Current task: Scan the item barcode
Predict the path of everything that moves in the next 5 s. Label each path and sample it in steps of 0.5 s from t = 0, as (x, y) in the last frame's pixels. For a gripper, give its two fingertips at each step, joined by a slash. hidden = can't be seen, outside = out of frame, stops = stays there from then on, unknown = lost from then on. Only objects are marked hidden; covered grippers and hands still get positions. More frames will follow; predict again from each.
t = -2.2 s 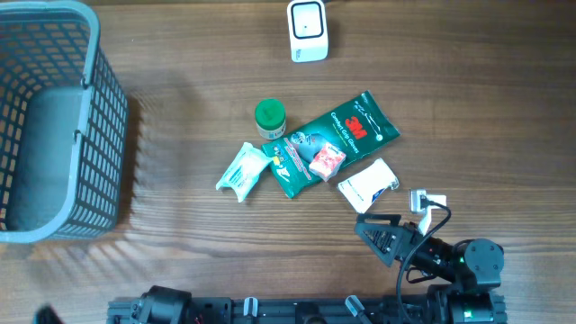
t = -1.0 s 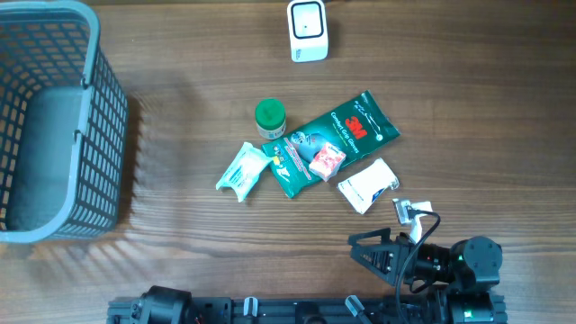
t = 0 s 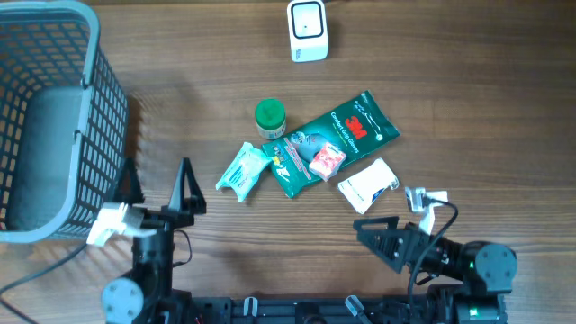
small jar with green lid: (270, 119) (270, 119) (270, 119) (270, 119) (270, 119) (270, 119) (270, 119) (274, 121) (288, 120) (289, 104) (266, 112)
robot's left gripper: (136, 156)/(184, 159) (160, 153)/(203, 147) (210, 146)/(253, 176) (214, 153)/(256, 181) (220, 202)/(256, 221) (218, 195)/(255, 217) stops
robot's right gripper: (360, 235)/(355, 224) (350, 148)/(367, 159) (320, 106)/(369, 111) (345, 99)/(397, 107) (312, 89)/(360, 100) (270, 84)/(313, 93) (248, 103)/(289, 108) (260, 130)/(294, 129) (275, 135)/(302, 131) (274, 101)/(304, 110) (247, 107)/(281, 119)

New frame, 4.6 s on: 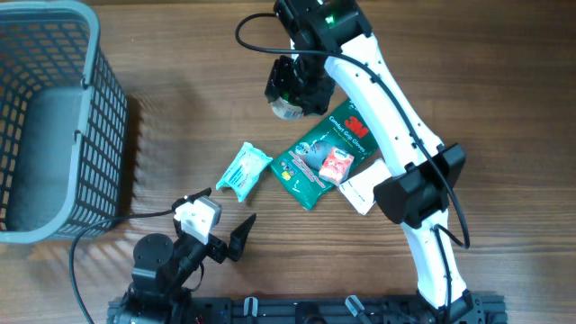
small jar with green lid: (288, 101) (261, 115) hidden hidden hidden hidden (535, 76) (568, 140) stops
robot's right gripper: (271, 101)/(301, 112) (243, 111)/(278, 122) (310, 44)/(351, 58) outside outside/(316, 1) (364, 3)/(393, 13) (546, 71)/(566, 93) outside (498, 7)/(526, 48) (335, 151)/(381, 156) (349, 186)/(401, 181)

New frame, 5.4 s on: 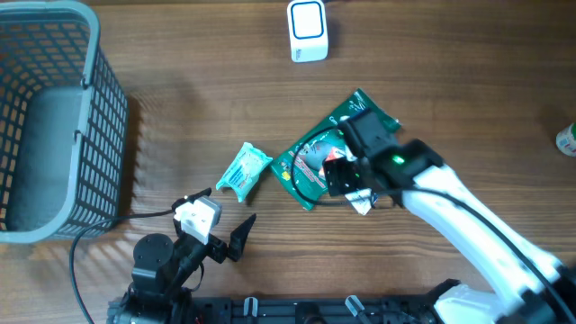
small red and white packet: (336, 166) hidden hidden hidden hidden (279, 215) (292, 163) (313, 77) (329, 8) (321, 10) (313, 11)
robot's right gripper: (330, 176)/(368, 166) (323, 172)/(354, 158) (321, 183)/(349, 165) (335, 182)/(348, 172) (334, 151)/(337, 149) (294, 211)/(294, 208) (274, 192)/(274, 189) (313, 93)/(316, 91) (340, 10)/(341, 8) (331, 4)/(330, 2) (329, 18)/(328, 16)

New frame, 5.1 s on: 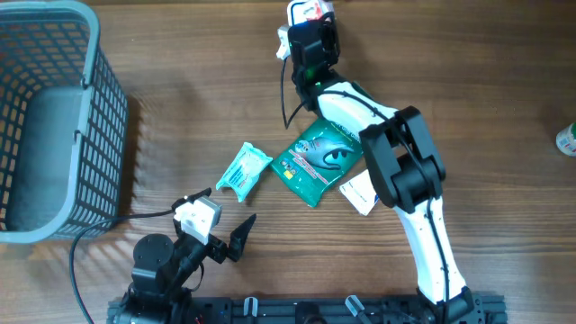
small red and white packet: (311, 12) hidden hidden (521, 102) stops
white pouch with blue print: (368, 185) (368, 185) (368, 185) (368, 185) (368, 185) (368, 185) (368, 185) (367, 184) (366, 184) (361, 182) (343, 175)
robot's right gripper: (333, 14)/(332, 12) (480, 45)/(483, 43) (542, 102)/(547, 104) (533, 81)/outside (402, 120)/(436, 155) (367, 157)/(399, 186) (365, 166)/(395, 195) (359, 151)/(396, 171) (356, 161)/(394, 173) (358, 163)/(378, 168) (326, 157)/(339, 159)

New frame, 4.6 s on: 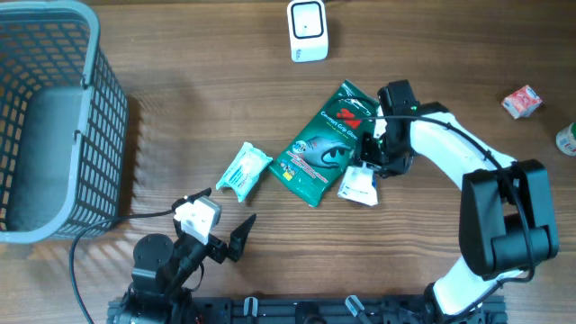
white pouch with blue print: (360, 182) (338, 174) (334, 168) (342, 106) hidden (338, 5) (317, 10) (408, 16) (508, 100) (532, 127) (536, 131)
robot's right gripper: (351, 163)/(370, 169) (322, 154)/(335, 155) (319, 148)/(329, 148) (330, 76)/(350, 67) (312, 49)/(332, 37) outside (284, 8)/outside outside (525, 85)/(550, 90) (463, 69)/(497, 98) (333, 120)/(368, 143)

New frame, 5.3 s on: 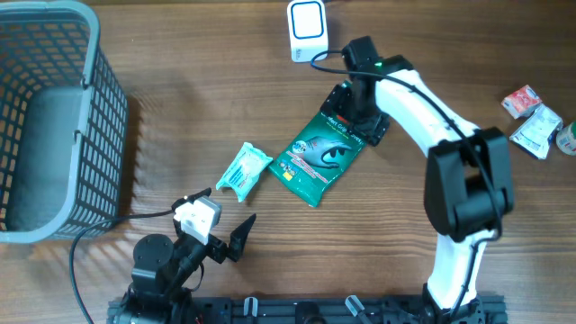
green 3M gloves package: (329, 143) (337, 166) (315, 177) (288, 174) (296, 181) (316, 200) (308, 172) (324, 165) (348, 154) (345, 140) (320, 135)
robot's right gripper: (330, 116)/(363, 138) (353, 142)/(353, 143) (309, 135)/(342, 163) (313, 127)/(348, 147) (299, 151)/(331, 160) (338, 183)/(339, 184) (297, 144)/(298, 144) (317, 123)/(317, 124) (372, 109)/(372, 110) (322, 112)/(322, 112) (316, 97)/(316, 97)

